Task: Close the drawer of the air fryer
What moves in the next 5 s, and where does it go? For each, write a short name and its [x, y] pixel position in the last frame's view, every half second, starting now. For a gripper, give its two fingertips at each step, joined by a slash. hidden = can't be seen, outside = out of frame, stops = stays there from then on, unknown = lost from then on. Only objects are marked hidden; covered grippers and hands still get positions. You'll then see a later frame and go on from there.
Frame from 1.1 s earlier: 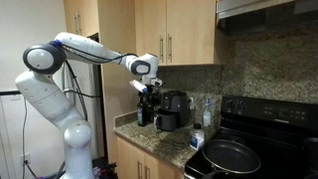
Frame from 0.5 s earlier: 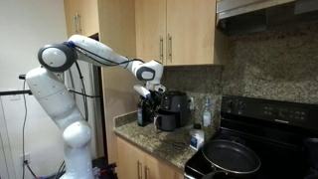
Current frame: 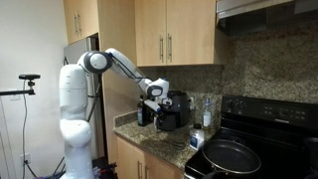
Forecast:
robot gripper: [165, 124]/[160, 121] [166, 123]/[160, 120] [168, 120]/[162, 117] [171, 117]/[165, 114] [175, 115]/[168, 112] [178, 114]/[171, 111] [177, 116]/[171, 113] [177, 116]/[171, 113] [177, 115]/[171, 112] [178, 118]/[172, 115] [179, 120]/[173, 117]

